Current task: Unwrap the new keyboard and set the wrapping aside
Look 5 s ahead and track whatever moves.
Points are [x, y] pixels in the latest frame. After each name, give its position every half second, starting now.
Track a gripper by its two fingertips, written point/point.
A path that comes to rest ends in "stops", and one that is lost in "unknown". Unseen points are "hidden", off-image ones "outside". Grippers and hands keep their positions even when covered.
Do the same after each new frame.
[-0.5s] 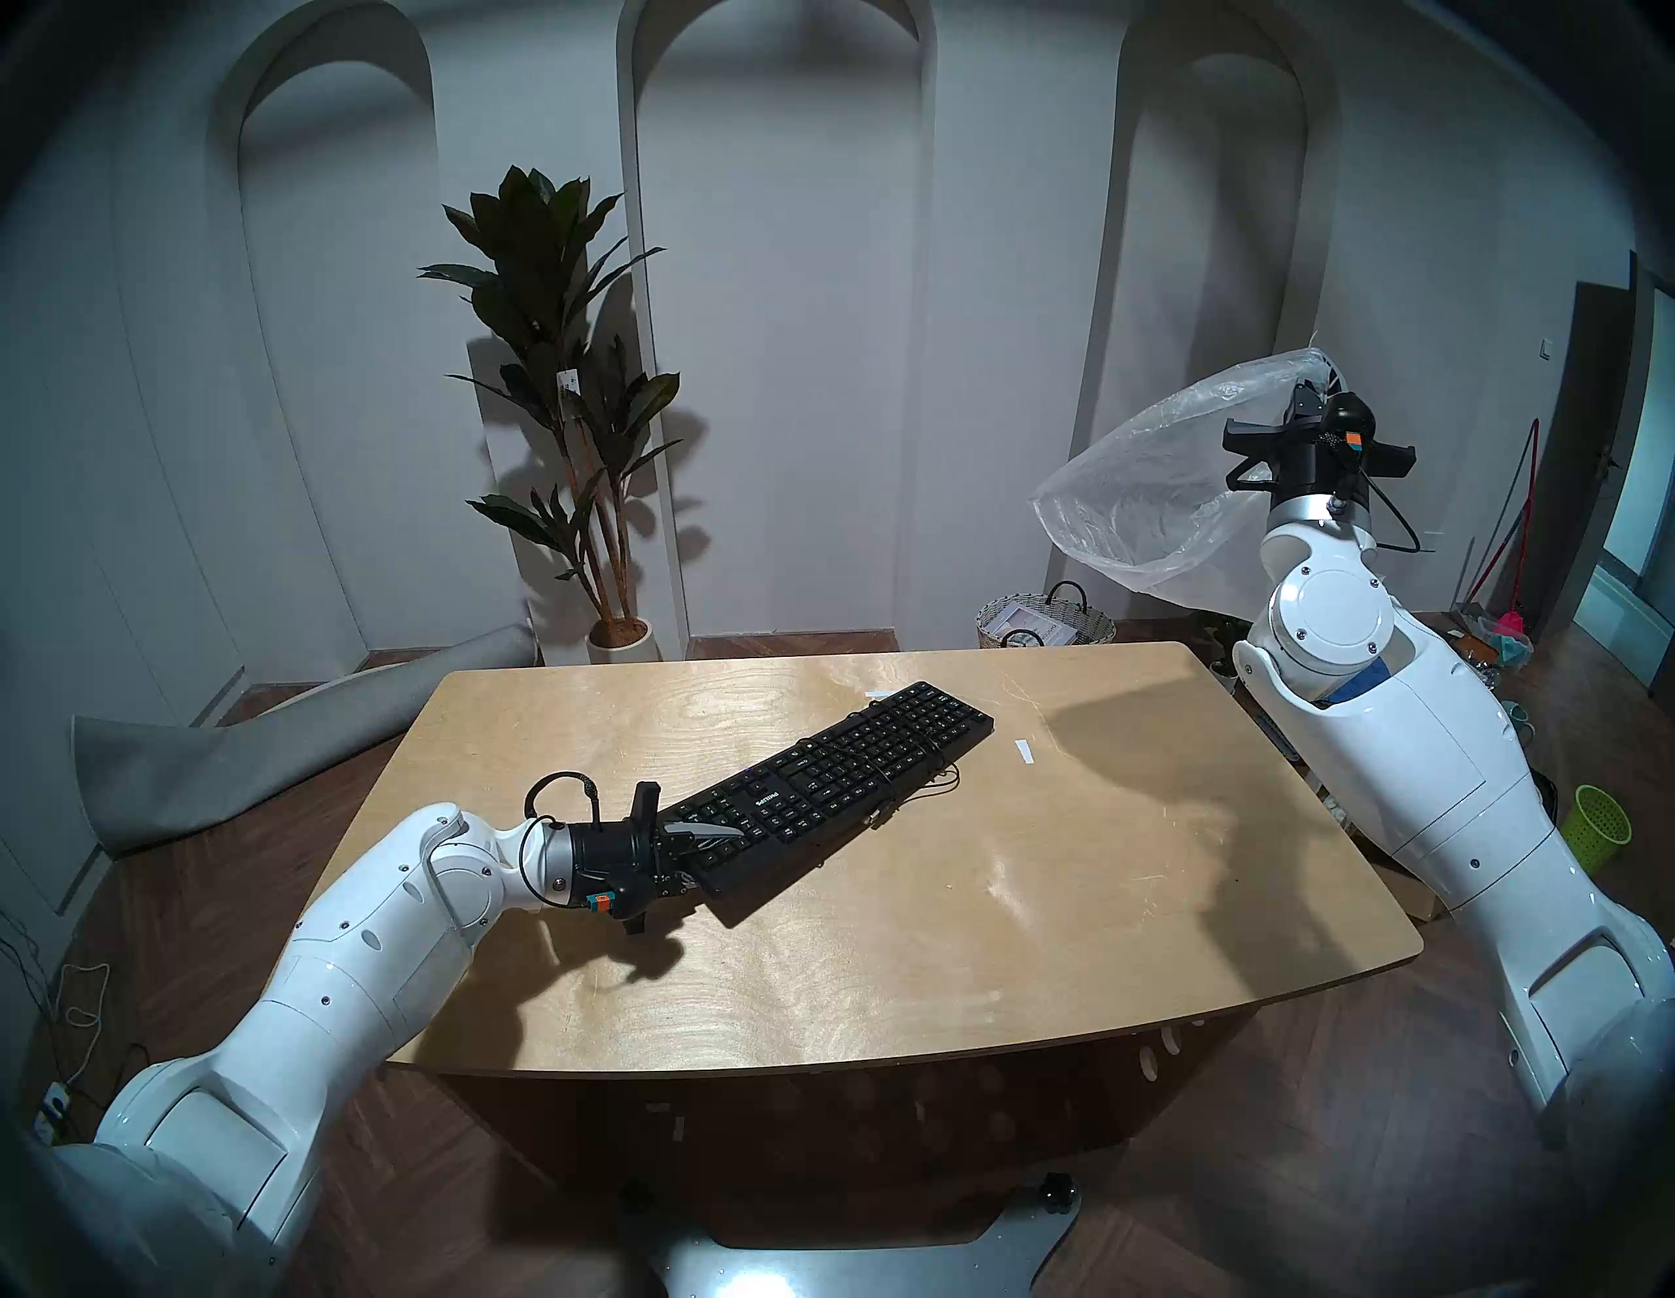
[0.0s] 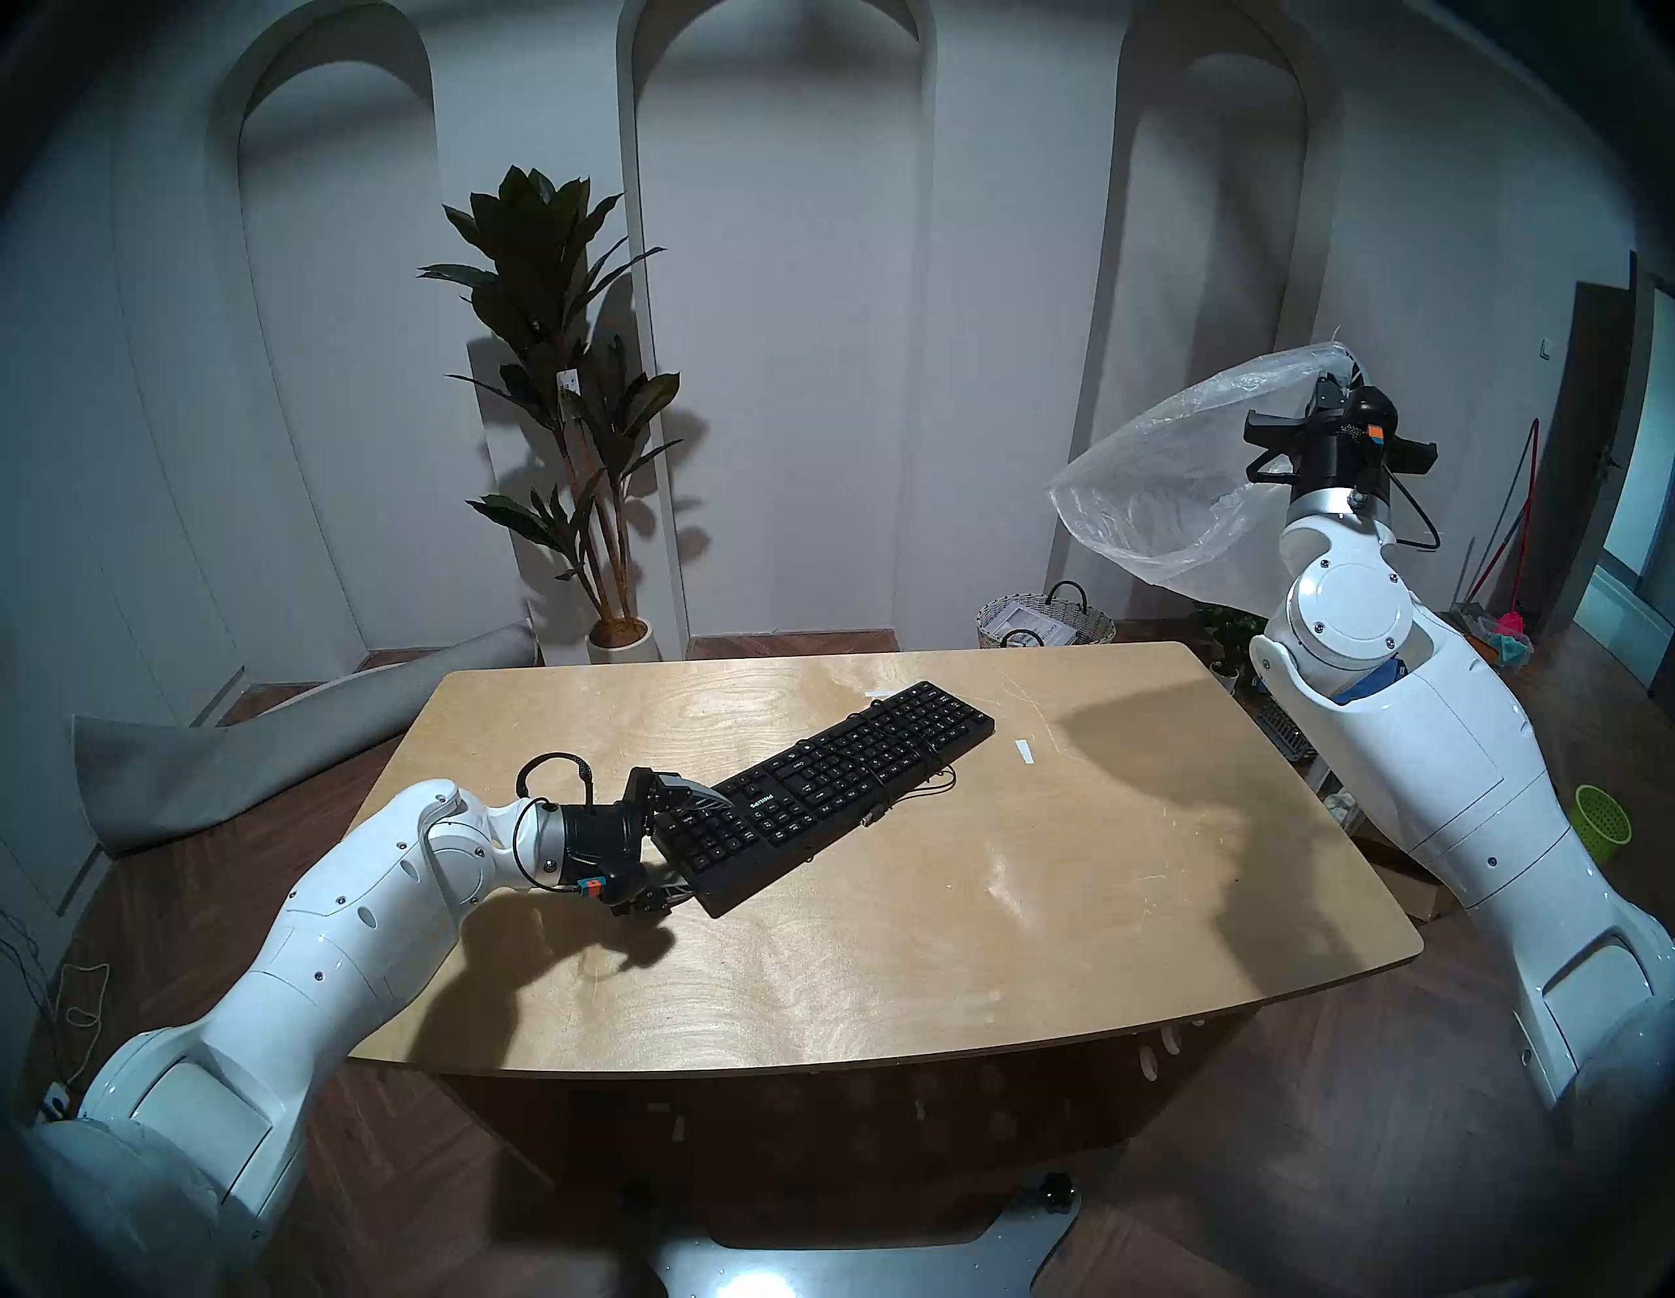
clear plastic bag: [1207, 487] [1211, 486] [1216, 484] [1181, 563] [1167, 651] [1200, 722] [1233, 793] [1228, 794] [1225, 796] [1226, 799] [1213, 804]
robot's left gripper: [731, 811]/[718, 868] [714, 810]/[692, 868] [663, 810]/[629, 861] [653, 656]/[637, 717] [596, 527]/[630, 594] [541, 489]/[610, 537] [538, 510]/[614, 546] [548, 520]/[624, 554] [584, 527]/[654, 567] [614, 545]/[676, 591] [646, 564]/[700, 614]
robot's right gripper: [1353, 343]/[1350, 342] [1369, 347]/[1366, 346] [1369, 346]/[1366, 346] [1301, 410]/[1297, 409] [1271, 515]/[1268, 515] [1300, 548]/[1297, 548] [1285, 646]/[1282, 647] [1315, 666]/[1309, 667] [1383, 627]/[1300, 641] [1364, 730]/[1287, 744] [1287, 750]/[1213, 760]

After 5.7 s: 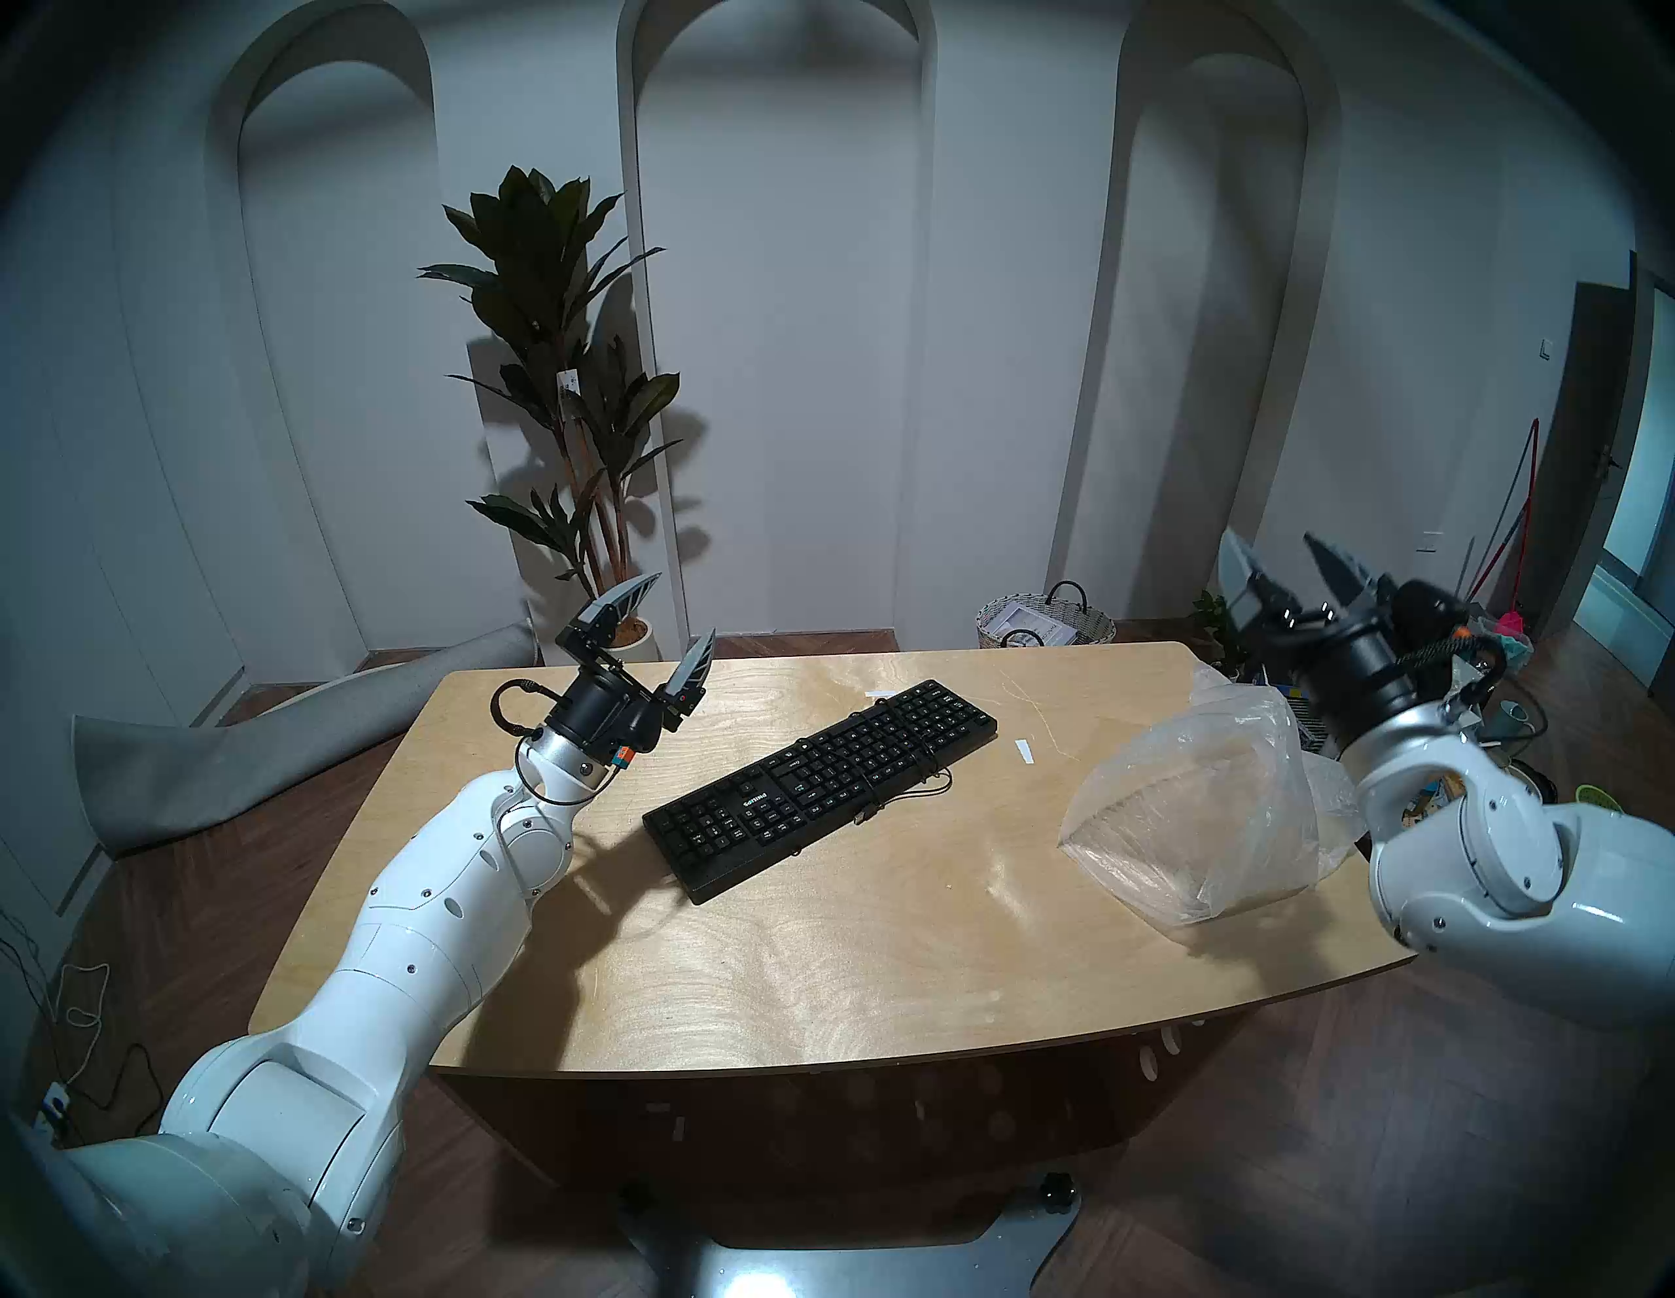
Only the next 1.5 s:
robot's left gripper: [661, 573]/[711, 625] [617, 537]/[688, 575] [569, 532]/[654, 551] [538, 560]/[628, 564]
robot's right gripper: [1304, 535]/[1228, 531] [1457, 351]/[1390, 316] [1394, 408]/[1317, 389] [1324, 448]/[1243, 442]

